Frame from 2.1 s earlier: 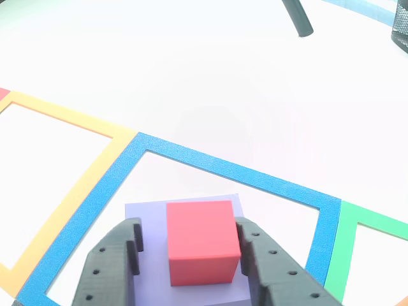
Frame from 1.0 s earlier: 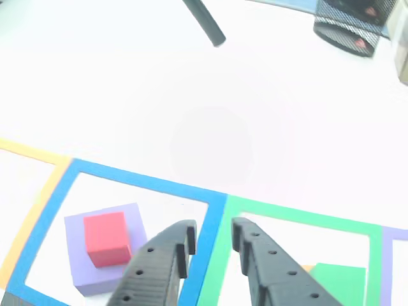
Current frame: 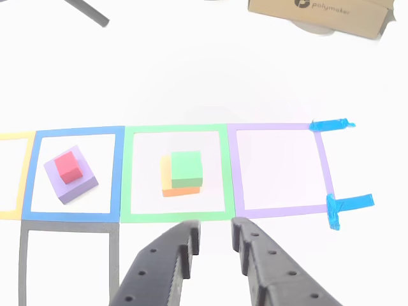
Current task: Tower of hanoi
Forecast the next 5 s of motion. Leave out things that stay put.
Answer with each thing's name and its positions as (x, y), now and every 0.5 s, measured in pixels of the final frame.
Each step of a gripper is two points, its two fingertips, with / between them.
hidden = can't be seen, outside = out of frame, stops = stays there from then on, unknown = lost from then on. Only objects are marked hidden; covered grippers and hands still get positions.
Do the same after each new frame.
small red cube: (68, 168) (14, 190) hidden hidden hidden hidden hidden hidden hidden hidden (15, 220)
green cube: (187, 169) (163, 185) (145, 256) (141, 263) (143, 251) (151, 244) (168, 245) (186, 246) (189, 246) stops
orange square block: (180, 175) (155, 193) (137, 266) (132, 281) (132, 268) (140, 261) (159, 263) (178, 265) (187, 278) (175, 265) (144, 222)
black robot gripper: (194, 222)/(238, 219) (108, 221)/(238, 219) (36, 232)/(238, 219) (35, 232)/(238, 219) (43, 230)/(238, 219) (60, 228)/(238, 219) (92, 224)/(238, 219) (124, 221)/(239, 219) (134, 220)/(239, 219) stops

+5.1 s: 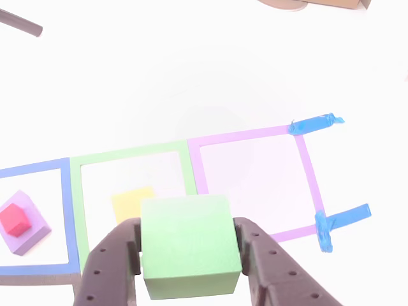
small red cube: (15, 220) (3, 220) hidden hidden hidden hidden hidden hidden hidden (83, 157) (147, 143)
green cube: (189, 246) (189, 246) (189, 246) (189, 246) (189, 246) (189, 246) (182, 269) (189, 274) (260, 198) (332, 194) (379, 218)
orange square block: (136, 212) (117, 201) (72, 237) (28, 272) (1, 293) hidden hidden (21, 286) (117, 215) (219, 177) (287, 191)
black robot gripper: (135, 220)/(239, 219) (135, 220)/(239, 219) (135, 220)/(239, 219) (135, 220)/(239, 219) (135, 220)/(239, 219) (135, 220)/(239, 219) (127, 220)/(238, 219) (133, 221)/(238, 219) (194, 222)/(238, 219) (194, 222)/(238, 219) (183, 222)/(238, 219)

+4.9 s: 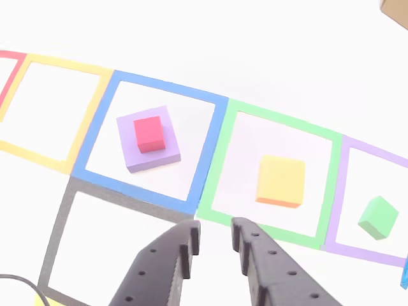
small red cube: (149, 135) (139, 175) (128, 215) (135, 228) (161, 258) (181, 232) (193, 238) (201, 242) stops
green cube: (379, 218) hidden hidden hidden hidden hidden hidden hidden hidden (363, 262) (282, 190)
orange square block: (281, 181) (309, 231) (337, 280) (363, 296) (391, 303) (399, 297) (401, 299) (403, 301) hidden (252, 248) (171, 189)
black robot gripper: (194, 222)/(238, 219) (139, 223)/(238, 219) (83, 225)/(238, 219) (71, 225)/(238, 219) (71, 225)/(238, 219) (80, 225)/(238, 219) (126, 222)/(238, 219) (162, 220)/(238, 219) stops

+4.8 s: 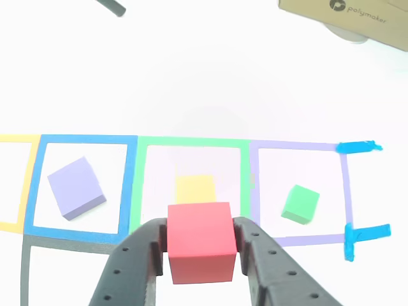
small red cube: (201, 242) (201, 242) (201, 242) (201, 242) (201, 242) (201, 242) (201, 242) (203, 247) (224, 243) (288, 176) (292, 160)
green cube: (300, 205) (253, 167) (230, 211) (202, 245) (195, 258) (193, 268) (195, 266) (199, 267) (220, 254) (281, 185) (285, 169)
orange square block: (196, 195) (134, 181) (63, 245) (17, 281) (6, 290) (2, 295) (2, 293) (16, 293) (68, 275) (173, 185) (176, 168)
black robot gripper: (162, 220)/(238, 219) (162, 220)/(238, 219) (162, 220)/(238, 219) (162, 220)/(238, 219) (162, 220)/(238, 219) (162, 220)/(238, 219) (137, 220)/(238, 219) (142, 221)/(238, 219) (185, 221)/(238, 219) (193, 222)/(238, 219) (168, 222)/(238, 219)

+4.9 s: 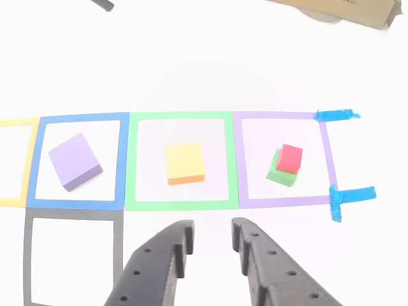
small red cube: (289, 159) (302, 163) (362, 202) (385, 214) (403, 219) (405, 200) (406, 188) hidden hidden (387, 267) (376, 267)
green cube: (284, 168) (293, 176) (346, 223) (367, 238) (385, 247) (389, 231) (395, 217) (402, 216) (393, 239) (373, 273) (362, 277)
orange square block: (185, 163) (138, 187) (158, 229) (156, 247) (152, 257) (146, 242) (144, 227) (163, 221) (177, 220) stops
black robot gripper: (189, 222)/(238, 219) (85, 224)/(238, 219) (61, 227)/(238, 219) (44, 231)/(238, 219) (30, 234)/(238, 219) (30, 234)/(238, 219) (51, 229)/(238, 219) (91, 223)/(240, 219) (108, 221)/(242, 219) stops

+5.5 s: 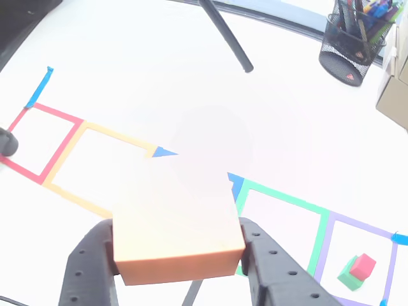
small red cube: (363, 267) hidden hidden hidden hidden hidden hidden hidden hidden hidden (291, 217)
green cube: (353, 274) hidden hidden hidden hidden hidden hidden hidden hidden hidden (284, 224)
orange square block: (177, 220) (177, 220) (177, 220) (177, 220) (177, 219) (177, 218) (176, 216) (175, 215) (144, 213) (105, 213) (66, 213)
black robot gripper: (108, 221)/(242, 219) (108, 221)/(242, 219) (108, 221)/(242, 219) (108, 221)/(242, 219) (108, 221)/(242, 219) (102, 222)/(242, 219) (93, 223)/(241, 219) (83, 224)/(241, 219) (106, 224)/(240, 219) (146, 223)/(239, 219) (186, 222)/(238, 219)

